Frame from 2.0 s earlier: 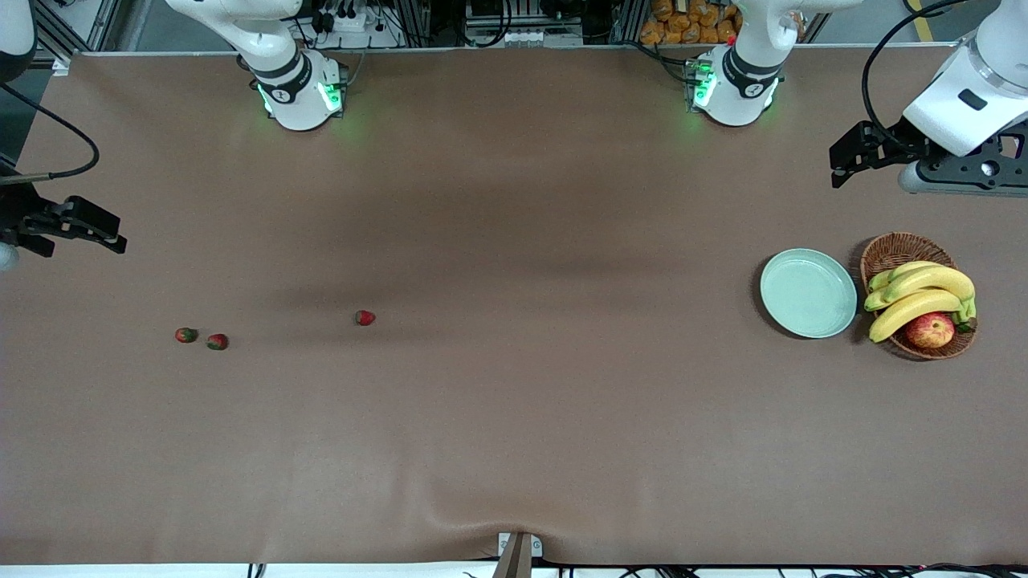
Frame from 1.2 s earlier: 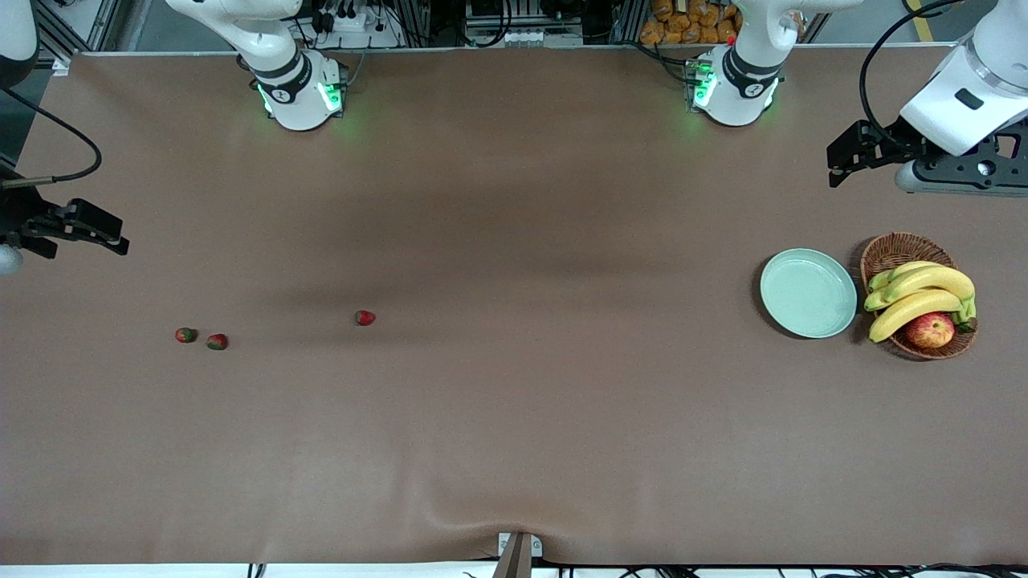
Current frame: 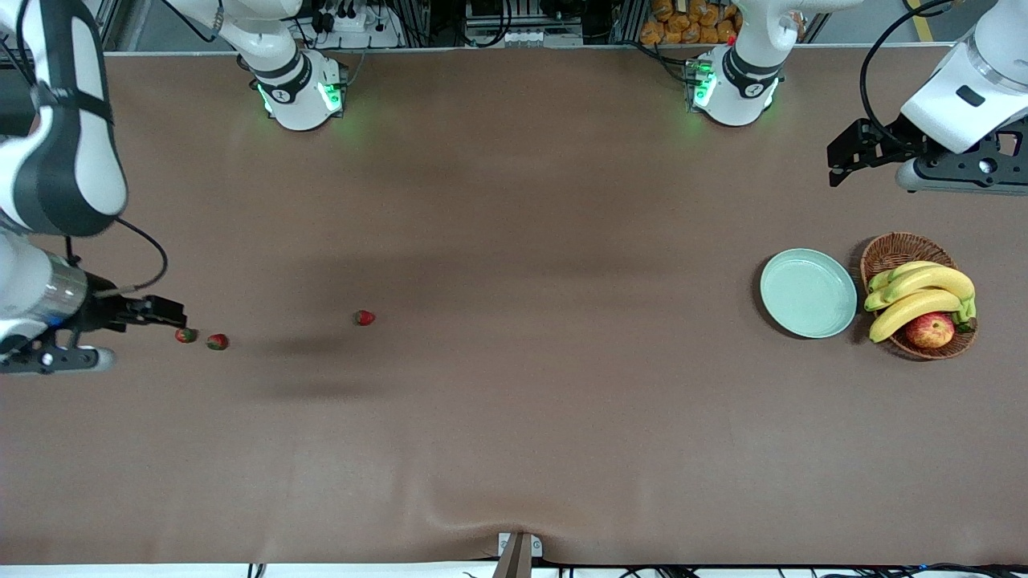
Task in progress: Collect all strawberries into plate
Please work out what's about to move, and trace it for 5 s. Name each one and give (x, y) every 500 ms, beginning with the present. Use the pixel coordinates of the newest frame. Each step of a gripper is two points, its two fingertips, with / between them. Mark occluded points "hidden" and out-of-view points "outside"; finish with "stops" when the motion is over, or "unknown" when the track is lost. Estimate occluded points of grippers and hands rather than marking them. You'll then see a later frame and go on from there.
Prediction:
robot's right gripper: (127, 325)/(182, 322) (185, 352)/(233, 348) (263, 360)/(306, 361) (320, 349)/(361, 351) (336, 321)/(375, 323) (348, 310)/(377, 312) (359, 315)/(377, 316) (364, 314)/(378, 316) (424, 305)/(438, 310) (501, 281)/(513, 290) (548, 279)/(558, 289)

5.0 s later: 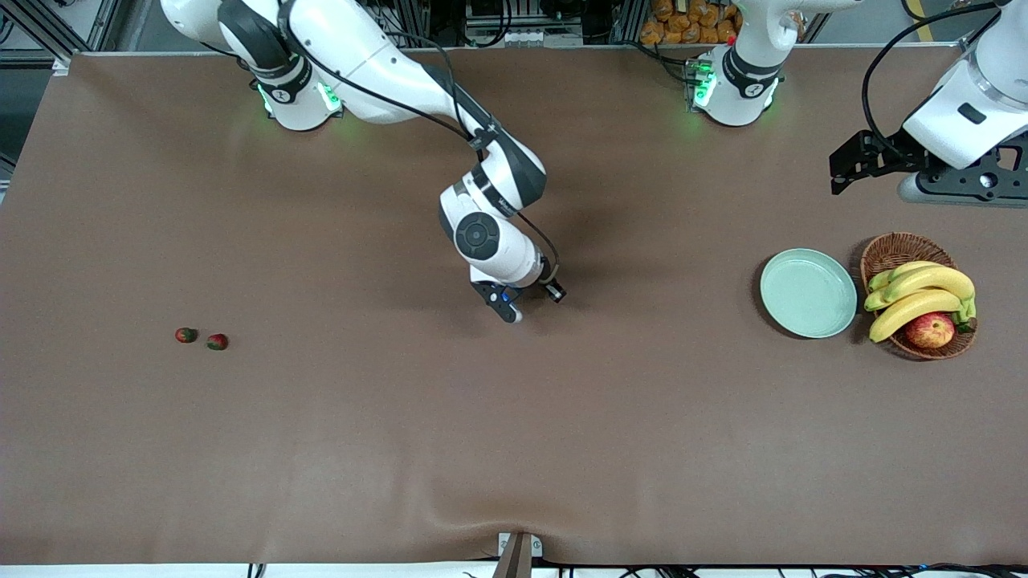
robot's left gripper: (835, 191)/(906, 195) (830, 202)/(900, 206) (802, 202)/(871, 206) (634, 243)/(690, 236) (569, 266)/(613, 248) (555, 284)/(587, 259) (548, 307)/(573, 276) (553, 308)/(574, 276) (555, 307)/(573, 279) (559, 303)/(571, 285) (561, 303)/(568, 293)
robot's right gripper: (549, 279)/(559, 289) (552, 277)/(573, 298) (515, 298)/(544, 328) (430, 362)/(466, 385) (314, 393)/(353, 408) (203, 374)/(250, 381) (181, 355)/(228, 360) (186, 348)/(227, 349) (203, 341)/(238, 341) (206, 338)/(224, 338) (210, 338)/(224, 338)

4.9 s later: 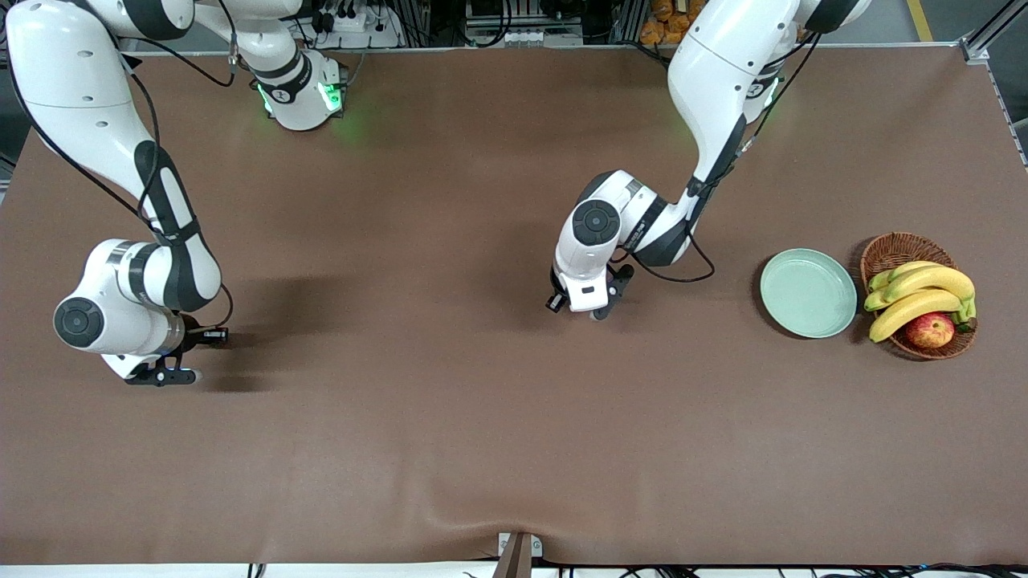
robot's left gripper: (561, 301)/(568, 290) (604, 327)/(610, 314) (705, 360)/(708, 346) (767, 355)/(771, 341) (825, 329)/(832, 316) (837, 308)/(845, 297) (832, 317)/(852, 291) (782, 327)/(814, 299) (647, 317)/(689, 301) (544, 315)/(588, 310) (507, 305)/(549, 305)
robot's right gripper: (209, 338)/(223, 338) (204, 337)/(218, 337) (256, 330)/(270, 333) (354, 312)/(367, 319) (458, 309)/(469, 318) (517, 302)/(526, 312) (529, 290)/(546, 309) (511, 293)/(536, 325) (459, 331)/(488, 363) (373, 378)/(406, 403) (276, 407)/(314, 421)

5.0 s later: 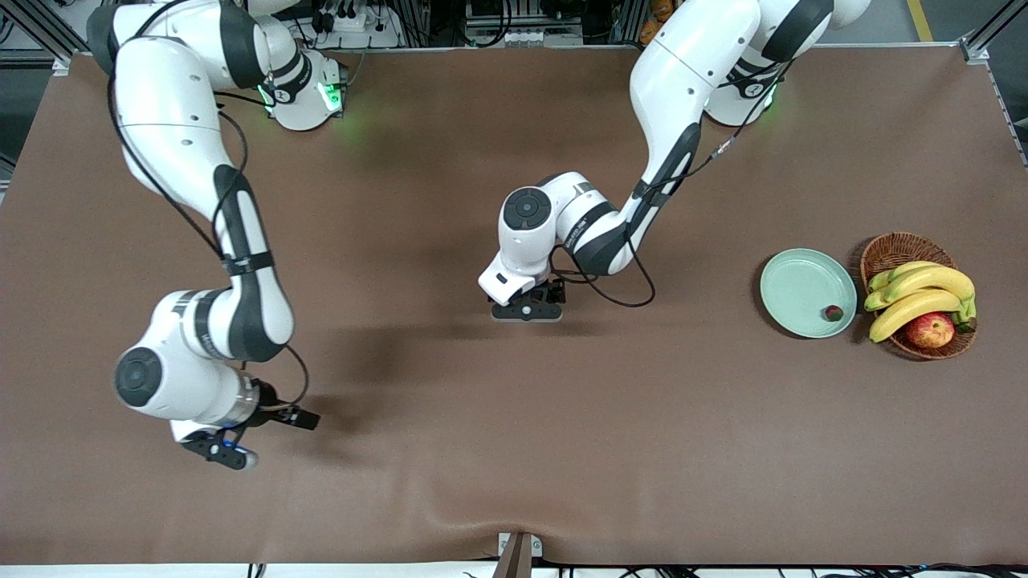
red strawberry: hidden hidden (186, 336) (186, 336) (186, 336) (187, 337) (197, 340) (239, 332) hidden hidden hidden
robot's left gripper: (507, 305)/(549, 305) (512, 308)/(553, 309) (516, 308)/(554, 309) (528, 309)/(547, 310) (540, 313)/(554, 311) (648, 358)/(661, 350) (746, 343)/(759, 334) (807, 307)/(823, 301) (809, 299)/(824, 294) (804, 302)/(838, 292) (783, 310)/(827, 301)
robot's right gripper: (275, 407)/(313, 421) (179, 393)/(224, 394) (125, 353)/(170, 352) (144, 338)/(185, 336) (170, 335)/(202, 333) (183, 327)/(196, 326) (194, 331)/(206, 330) (244, 319)/(256, 321) (346, 302)/(357, 308) (450, 293)/(460, 301) (508, 299)/(516, 307)

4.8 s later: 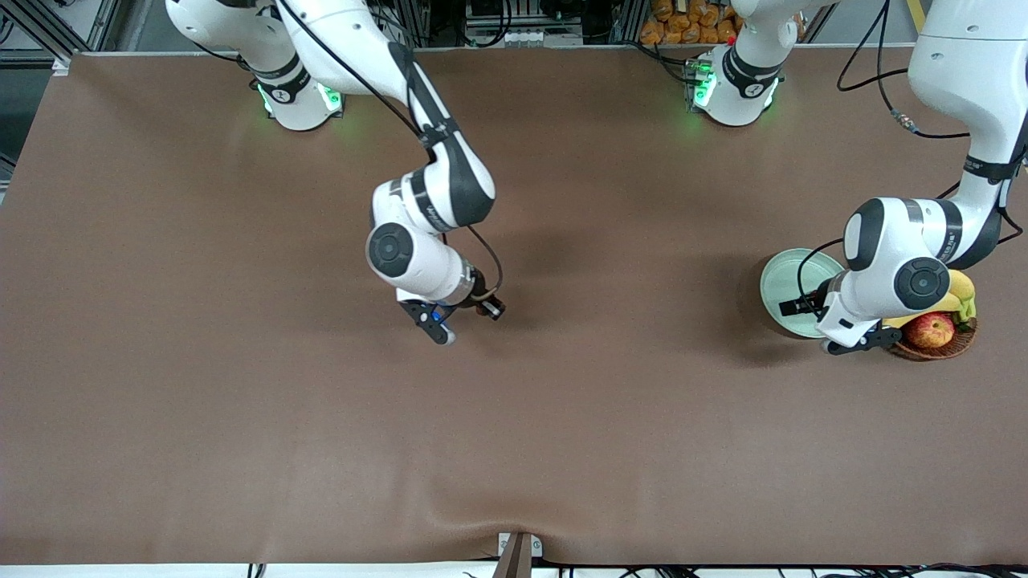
robot's left gripper: (793, 306)/(836, 296) (771, 315)/(816, 306) (760, 319)/(805, 310) (741, 323)/(785, 312) (677, 327)/(721, 317) (579, 319)/(621, 307) (527, 313)/(566, 297) (497, 311)/(530, 286) (510, 320)/(536, 290) (511, 319)/(537, 290) (514, 313)/(530, 295)
robot's right gripper: (490, 296)/(499, 304) (520, 296)/(527, 304) (510, 292)/(530, 315) (474, 317)/(500, 349) (391, 370)/(424, 394) (275, 381)/(314, 397) (170, 347)/(216, 357) (132, 316)/(182, 321) (120, 317)/(170, 323) (100, 320)/(146, 323) (63, 308)/(126, 307)

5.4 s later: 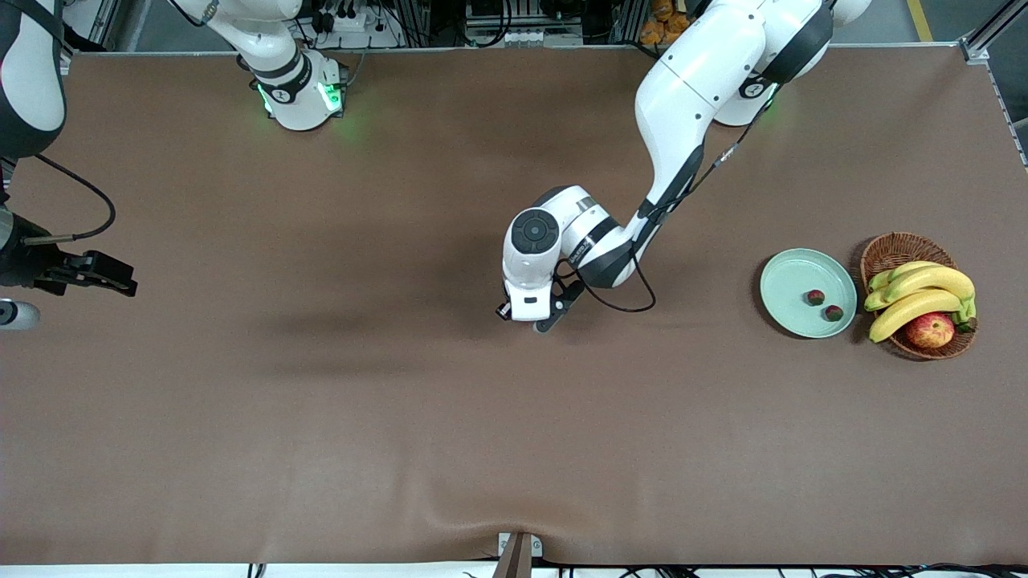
robot's left gripper: (518, 310)/(527, 299) (550, 335)/(559, 324) (623, 349)/(633, 336) (719, 346)/(730, 334) (771, 321)/(784, 312) (787, 307)/(801, 299) (790, 308)/(815, 295) (809, 322)/(854, 300) (797, 275)/(851, 253) (789, 228)/(851, 218) (842, 194)/(913, 194)
robot's right gripper: (68, 290)/(133, 290) (73, 272)/(134, 269) (66, 272)/(130, 267) (67, 272)/(129, 268) (64, 270)/(127, 267) (51, 254)/(115, 250) (15, 247)/(86, 242) (15, 244)/(86, 239) (14, 242)/(85, 238) (32, 223)/(99, 218) (30, 223)/(98, 218)

